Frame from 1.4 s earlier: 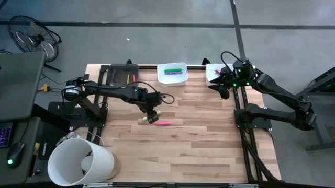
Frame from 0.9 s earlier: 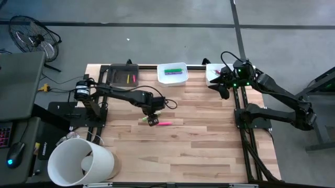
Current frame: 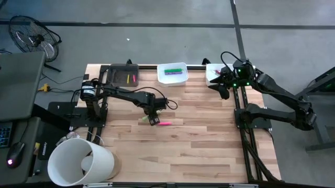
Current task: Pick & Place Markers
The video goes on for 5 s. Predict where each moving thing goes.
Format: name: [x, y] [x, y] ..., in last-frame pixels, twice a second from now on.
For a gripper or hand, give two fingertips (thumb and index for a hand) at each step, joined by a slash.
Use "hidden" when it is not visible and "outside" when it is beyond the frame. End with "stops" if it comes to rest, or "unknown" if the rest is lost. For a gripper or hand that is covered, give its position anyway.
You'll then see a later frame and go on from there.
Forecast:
light green highlighter: [152, 116] hidden hidden hidden [174, 79] [172, 67] [170, 65] [172, 67] [172, 71] stops
black video camera: hidden hidden hidden hidden [167, 185] [166, 181] [164, 178] [171, 178] [174, 178] stops
human hand: outside outside outside outside outside [158, 183]/[160, 185] [156, 178]/[160, 182] [160, 175]/[163, 179] stops
robot's left gripper: [152, 114]/[153, 117] [152, 114]/[153, 116] [161, 108]/[162, 110] [170, 96]/[171, 98] [178, 82]/[179, 84] [178, 66]/[179, 68] [173, 63]/[174, 65] [173, 65]/[174, 68] [172, 71]/[172, 73] stops

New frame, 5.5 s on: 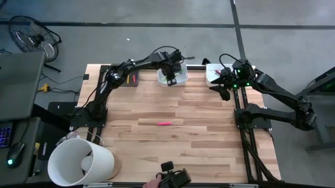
robot's left gripper: [171, 76]/[172, 78] [172, 76]/[173, 79] [171, 74]/[173, 79] [173, 70]/[175, 74] [173, 72]/[175, 77] [174, 89]/[175, 94] [175, 94]/[176, 100] [165, 97]/[167, 103] [153, 108]/[155, 113] [143, 112]/[145, 117] [142, 114]/[143, 119]
robot's right gripper: [209, 88]/[210, 84] [209, 88]/[210, 84] [209, 88]/[210, 84] [209, 88]/[210, 84] [209, 89]/[210, 85] [209, 89]/[210, 85] [211, 93]/[212, 89] [209, 96]/[210, 92] [191, 111]/[191, 106] [174, 120]/[174, 115] [167, 128]/[166, 123]

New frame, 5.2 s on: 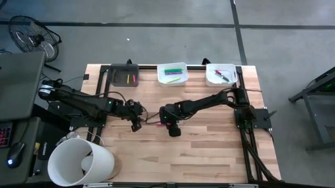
pink marker: [164, 124] [164, 124] [164, 124] [165, 123] [167, 123] [167, 116] [166, 106] [165, 93] [161, 89] [156, 91] [155, 91]
robot's left gripper: [142, 114]/[144, 119] [142, 114]/[144, 119] [142, 114]/[143, 119] [141, 114]/[143, 119] [141, 114]/[143, 119] [143, 114]/[145, 119] [150, 111]/[151, 116] [158, 96]/[160, 101] [155, 86]/[157, 92] stops
robot's right gripper: [167, 128]/[166, 123] [167, 126]/[166, 121] [167, 127]/[167, 123] [167, 126]/[166, 124] [167, 124]/[167, 124] [172, 120]/[172, 119] [170, 108]/[170, 108] [169, 96]/[169, 95] [165, 93]/[165, 92] [159, 94]/[159, 94] [158, 94]/[158, 93]

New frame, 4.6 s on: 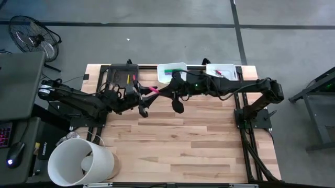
pink marker: [155, 91] [155, 91] [155, 91] [155, 91] [154, 89] [153, 83] [154, 77] hidden hidden hidden hidden
robot's left gripper: [157, 87]/[158, 93] [156, 86]/[158, 91] [157, 88]/[157, 89] [156, 87]/[157, 89] [155, 85]/[156, 86] [156, 80]/[157, 81] [152, 70]/[154, 71] [143, 68]/[144, 68] [132, 68]/[133, 68] [130, 72]/[132, 71] [131, 75]/[133, 74]
robot's right gripper: [159, 93]/[159, 93] [159, 94]/[159, 93] [159, 94]/[159, 94] [159, 95]/[159, 91] [176, 82]/[177, 78] [192, 86]/[193, 82] [195, 91]/[196, 87] [198, 95]/[199, 92] [197, 94]/[199, 90] stops

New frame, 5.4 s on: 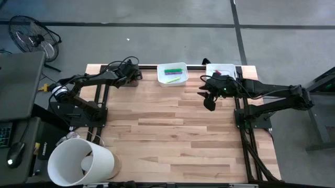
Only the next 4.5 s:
robot's left gripper: [131, 75]/[133, 74] [130, 75]/[133, 74] [142, 71]/[146, 71] [154, 85]/[156, 86] [139, 82]/[140, 83] [132, 82]/[133, 83] [131, 81]/[131, 83] [134, 82]/[135, 83] [134, 81]/[135, 83] [135, 85]/[137, 87]
robot's right gripper: [197, 93]/[198, 90] [198, 94]/[199, 91] [208, 90]/[209, 86] [209, 96]/[210, 94] [216, 90]/[217, 88] [220, 88]/[220, 86] [219, 83]/[219, 81] [215, 88]/[215, 86] [212, 92]/[213, 89] [212, 92]/[213, 89]

